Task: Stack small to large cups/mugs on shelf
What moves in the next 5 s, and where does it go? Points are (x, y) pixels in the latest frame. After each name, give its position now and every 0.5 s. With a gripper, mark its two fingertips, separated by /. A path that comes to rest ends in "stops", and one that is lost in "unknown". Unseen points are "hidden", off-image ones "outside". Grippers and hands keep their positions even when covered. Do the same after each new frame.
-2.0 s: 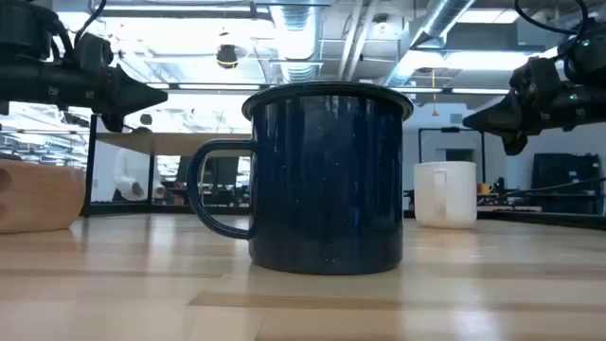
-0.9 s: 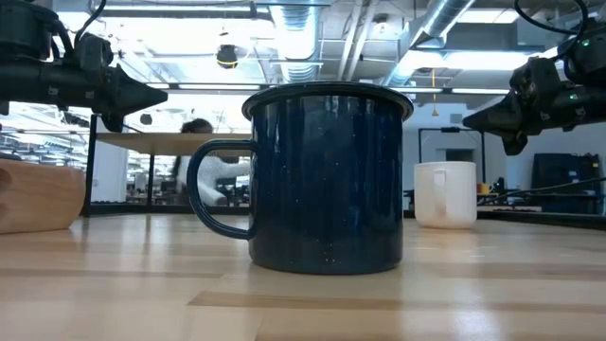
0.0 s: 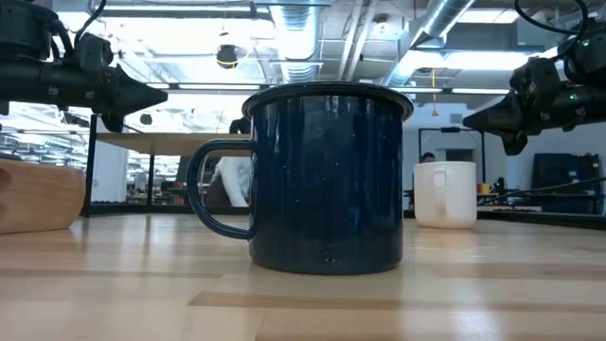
robot's right gripper: (464, 122)/(463, 123) (464, 122)/(463, 123) (464, 122)/(463, 123) (464, 122)/(463, 123) (464, 122)/(463, 123) (464, 122)/(463, 123) (464, 122)/(463, 123) (463, 123)/(463, 124) (462, 119)/(462, 120) (461, 104)/(461, 105) (473, 25)/(472, 27)

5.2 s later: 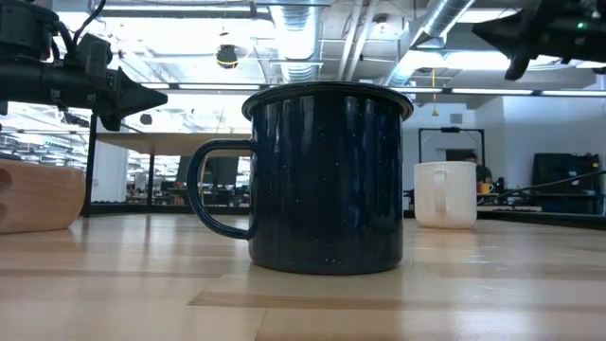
robot's right gripper: (472, 28)/(471, 30) (469, 36)/(467, 44) (473, 6)/(470, 17) outside outside/(387, 9) (372, 1)/(366, 14) outside outside (398, 80)/(400, 87) (429, 126)/(429, 127) (437, 121)/(441, 126)

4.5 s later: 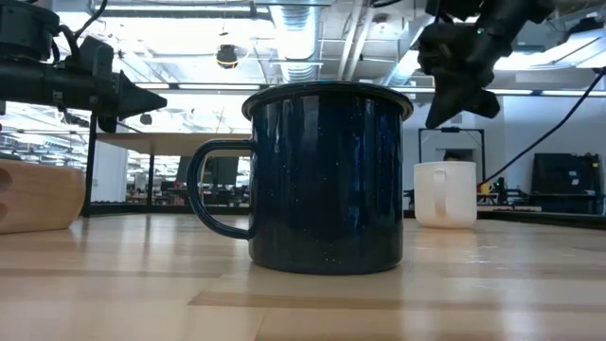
white mug: (445, 195) (445, 195) (445, 195) (445, 195) (446, 195) (448, 195) (448, 195) (448, 195) (448, 194) (439, 180) (402, 117)
robot's right gripper: (429, 126)/(429, 127) (437, 121)/(441, 126) (427, 113)/(431, 122) (437, 140)/(443, 145) (444, 170)/(448, 172) (433, 149)/(435, 150) (446, 173)/(446, 172) (447, 183)/(447, 183) (448, 183)/(448, 183) (437, 163)/(437, 163) (400, 98)/(400, 98)

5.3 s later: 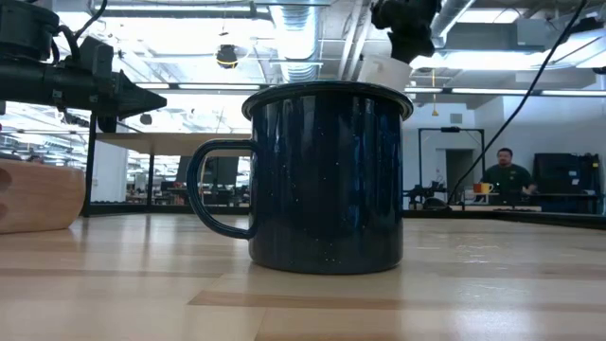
white mug: (382, 82) (358, 45) (333, 21) (308, 47) (292, 66) (292, 80) (292, 95) hidden hidden hidden hidden
robot's right gripper: (390, 78)/(390, 78) (371, 44)/(371, 44) (343, 17)/(343, 17) (310, 43)/(310, 43) (300, 58)/(300, 58) (304, 67)/(304, 67) (301, 85)/(301, 85) (306, 99)/(306, 99) (307, 99)/(307, 99) (307, 99)/(307, 99) (302, 97)/(303, 97)

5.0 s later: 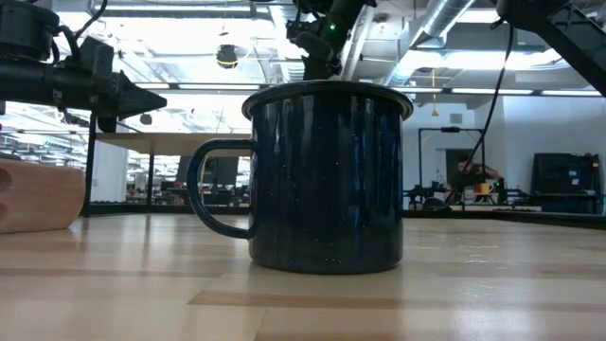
robot's right gripper: (302, 97)/(303, 97) (298, 104)/(299, 104) (296, 102)/(297, 102) (294, 101)/(295, 101) (296, 102)/(298, 102) (294, 101)/(296, 100) (292, 97)/(295, 96) (305, 63)/(308, 64) (335, 5)/(336, 11) (362, 37)/(364, 45) (397, 51)/(397, 61)

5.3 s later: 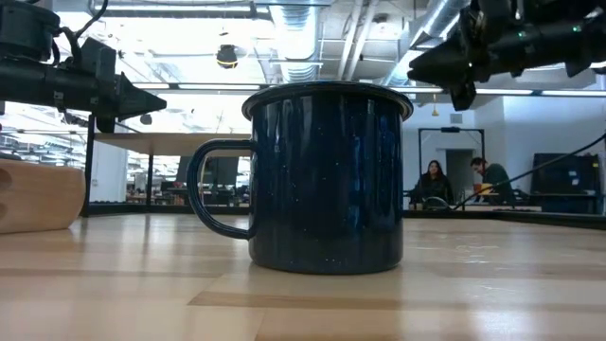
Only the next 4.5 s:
robot's right gripper: (410, 66)/(408, 76) (422, 84)/(421, 94) (442, 69)/(439, 80) (445, 63)/(442, 74) stops

